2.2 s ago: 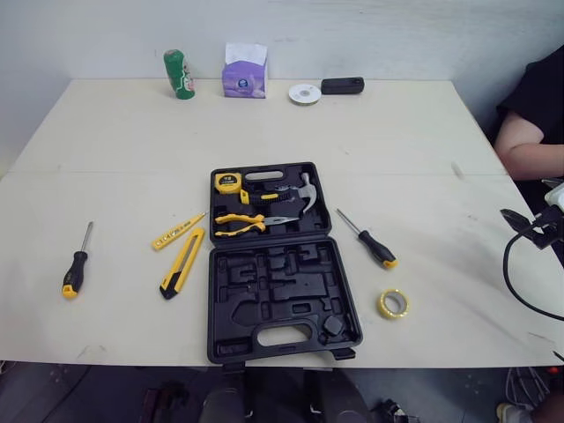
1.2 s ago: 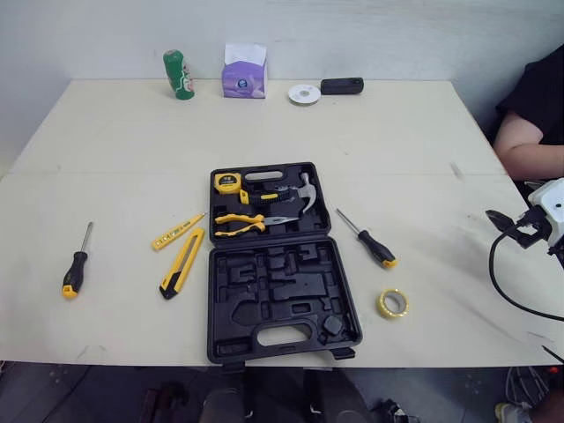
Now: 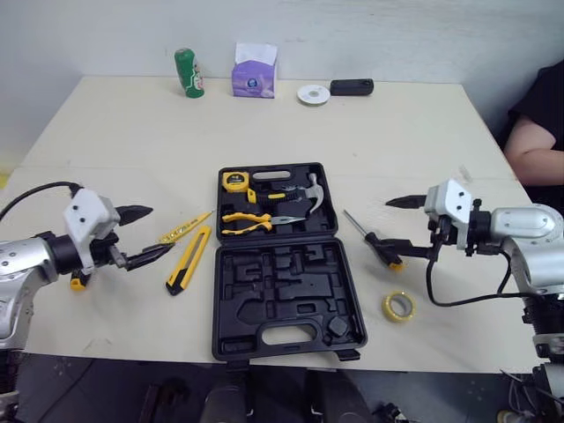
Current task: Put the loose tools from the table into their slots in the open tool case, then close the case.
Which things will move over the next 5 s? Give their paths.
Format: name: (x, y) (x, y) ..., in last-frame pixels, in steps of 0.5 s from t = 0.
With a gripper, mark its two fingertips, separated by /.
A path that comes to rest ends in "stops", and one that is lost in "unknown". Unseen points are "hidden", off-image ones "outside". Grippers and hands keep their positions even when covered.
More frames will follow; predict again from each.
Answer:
black tool case: (285, 263) (285, 263) (287, 263) (288, 264) (285, 269) (287, 278) (284, 279) (283, 278) (281, 278) (277, 278) (274, 278)
yellow tape roll: (398, 307) (399, 308) (401, 309) (402, 310) (402, 315) (405, 323) (405, 324) (405, 324) (403, 323) (399, 320) (396, 318)
left gripper: (153, 209)/(175, 244) (195, 237)/(196, 241) (210, 238)/(211, 243) (223, 244)/(222, 249) (227, 244)/(225, 250) (231, 250)/(229, 255) (230, 248)/(228, 254) (169, 238)/(176, 252) outside outside outside
right gripper: (385, 204)/(371, 244) (358, 231)/(356, 236) (349, 233)/(348, 237) (342, 237)/(342, 241) (342, 246)/(342, 251) (346, 256)/(346, 261) (346, 257)/(346, 262) (392, 232)/(388, 252) (494, 213)/(470, 242) outside (546, 224)/(509, 247)

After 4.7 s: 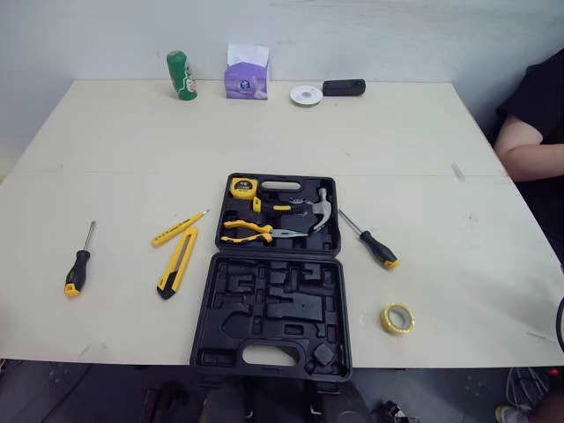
black tool case: (275, 278) (273, 278) (275, 278) (278, 278) (281, 278) (283, 278) stops
flathead screwdriver: (80, 263) (76, 267) (80, 264) (84, 260) (88, 257) (92, 254) (95, 244) (169, 247) (260, 253) (279, 263) (273, 263)
Phillips screwdriver: (372, 243) (368, 242) (372, 244) (377, 245) (380, 246) (381, 247) (383, 247) (383, 246) (382, 246) (385, 248) (387, 249)
yellow voltage tester pen: (178, 229) (175, 230) (178, 229) (182, 227) (186, 226) (188, 225) (190, 224) (189, 224) (188, 225) (192, 223) (194, 222)
yellow tape roll: (397, 319) (395, 317) (397, 319) (401, 321) (404, 323) (405, 324) (407, 325) (406, 325) (406, 324) (408, 326) (410, 327)
left gripper: outside outside (22, 259)/(36, 261) (51, 265)/(64, 270) (78, 269)/(89, 276) (91, 267)/(98, 274) (91, 261)/(102, 265) (154, 255)/(161, 263) (233, 250)/(234, 263) (254, 255)/(252, 267) (252, 255)/(249, 266)
right gripper: outside (546, 224)/(509, 247) (446, 179)/(422, 218) (360, 174)/(358, 227) (325, 189)/(332, 248) (316, 199)/(323, 259) (321, 199)/(328, 258) (350, 204)/(350, 259) (384, 211)/(376, 261) (390, 229)/(381, 278) (386, 237)/(378, 286)

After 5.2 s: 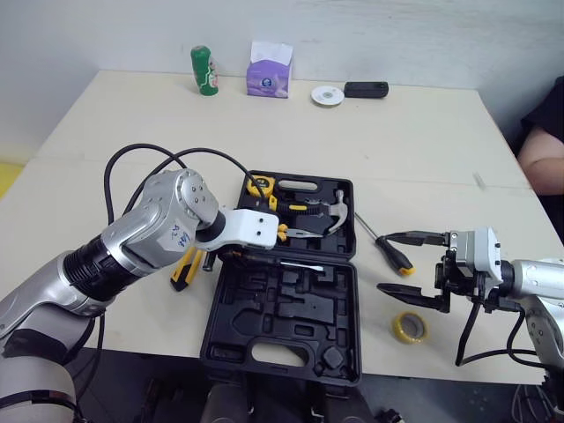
yellow voltage tester pen: (194, 222) (194, 222) (195, 223) (195, 222) (195, 223) (195, 223) (194, 225) (193, 227) (192, 230) (189, 231) (185, 233)
left gripper: (248, 253)/(246, 263) (251, 255)/(248, 267) (256, 252)/(250, 272) (264, 243)/(257, 268) (269, 234)/(266, 243) (275, 249)/(273, 253) (276, 255)/(274, 260) (276, 257)/(274, 262) (276, 260)/(274, 265) (175, 262)/(186, 276) (74, 263)/(98, 288)
right gripper: (383, 236)/(376, 286) (382, 234)/(375, 284) (382, 235)/(374, 284) (378, 235)/(371, 284) (369, 233)/(364, 285) (362, 236)/(357, 287) (368, 236)/(362, 286) (377, 235)/(368, 283) (387, 234)/(375, 280) (455, 249)/(438, 287) (523, 264)/(500, 294)

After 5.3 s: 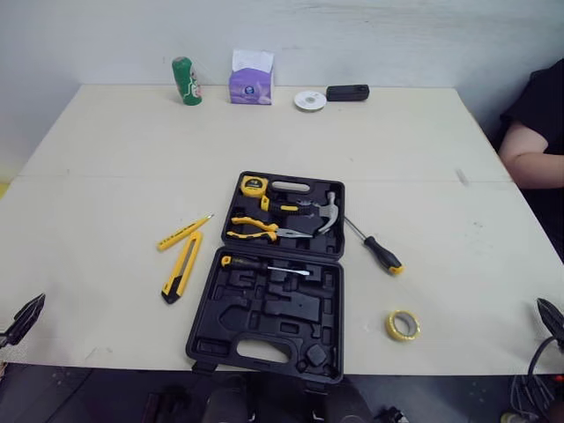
Phillips screwdriver: (377, 249) (377, 249) (380, 249) (382, 249) (384, 248) (381, 234) (344, 236) (291, 273) (286, 282) stops
yellow voltage tester pen: (183, 234) (183, 234) (185, 232) (186, 231) (188, 230) (186, 230) (179, 232) (177, 232) (174, 233) stops
yellow tape roll: (403, 326) (403, 326) (405, 327) (406, 327) (407, 328) (406, 327) (400, 324) (398, 321) (395, 320) stops
left gripper: (13, 264)/(45, 294) (138, 215)/(167, 255) (201, 223)/(221, 272) (240, 229)/(254, 283) (239, 229)/(254, 284) (232, 229)/(246, 282) (208, 238)/(222, 288) (180, 254)/(194, 300) (180, 262)/(196, 308) (182, 264)/(197, 309) (184, 264)/(199, 309)
right gripper: (562, 273)/(538, 299) (479, 241)/(448, 266) (428, 241)/(401, 266) (397, 244)/(373, 268) (399, 250)/(380, 267) (398, 236)/(386, 252) (359, 232)/(355, 251) (302, 267)/(302, 283) (298, 275)/(298, 289) (296, 272)/(296, 288) (296, 270)/(297, 293)

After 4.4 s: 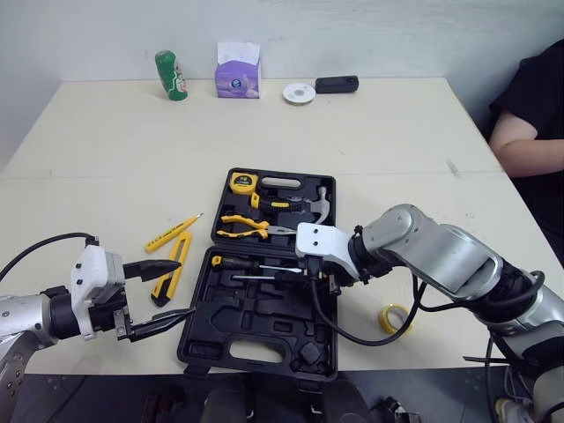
left gripper: (182, 264)/(196, 309) (184, 264)/(199, 309) (191, 258)/(205, 304) (200, 254)/(212, 301) (211, 260)/(218, 311) (206, 261)/(215, 311) (201, 262)/(212, 312) (174, 257)/(190, 304) (36, 274)/(79, 299) outside outside
right gripper: (296, 272)/(296, 287) (296, 270)/(297, 292) (297, 265)/(298, 285) (294, 265)/(294, 278) (277, 280)/(276, 286) (276, 281)/(275, 288) (275, 283)/(275, 289) (291, 257)/(290, 268) (432, 207)/(412, 237) (539, 239)/(507, 269) (511, 232)/(481, 266)

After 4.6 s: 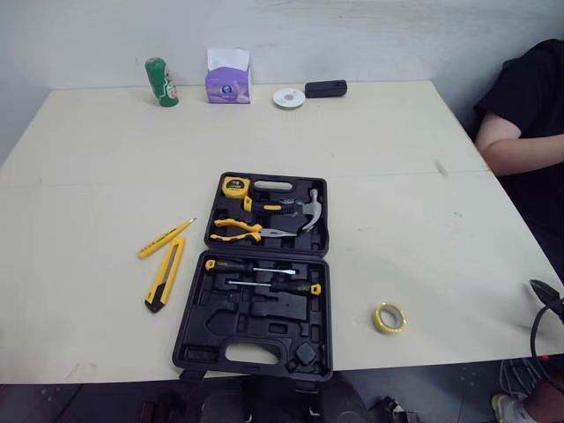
flathead screwdriver: (245, 268) (247, 267) (249, 266) (252, 264) stops
yellow voltage tester pen: (166, 239) (168, 237) (171, 235) (174, 233) (180, 234) (186, 239) (192, 243) (230, 277) (240, 287) stops
left gripper: outside outside outside (147, 226)/(167, 250) (164, 225)/(176, 248) (174, 230)/(177, 252) (184, 235)/(177, 256) (219, 269)/(213, 287) (233, 280)/(228, 296) (237, 281)/(231, 296) (243, 274)/(235, 298)
right gripper: (562, 251)/(530, 281) (492, 225)/(464, 261) (420, 200)/(397, 241) (378, 185)/(361, 231) (375, 187)/(359, 235) (375, 193)/(361, 242) (376, 200)/(362, 249) (368, 214)/(359, 264) (360, 228)/(354, 278) (357, 232)/(352, 282) (356, 232)/(351, 282)

